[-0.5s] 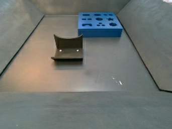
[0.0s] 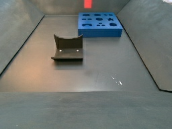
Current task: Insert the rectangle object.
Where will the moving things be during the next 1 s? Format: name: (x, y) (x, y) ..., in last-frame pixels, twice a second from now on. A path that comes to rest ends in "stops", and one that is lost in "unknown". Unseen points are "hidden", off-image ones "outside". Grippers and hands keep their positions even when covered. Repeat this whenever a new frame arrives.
red rectangular peg: (88, 3) (85, 6) (86, 7)

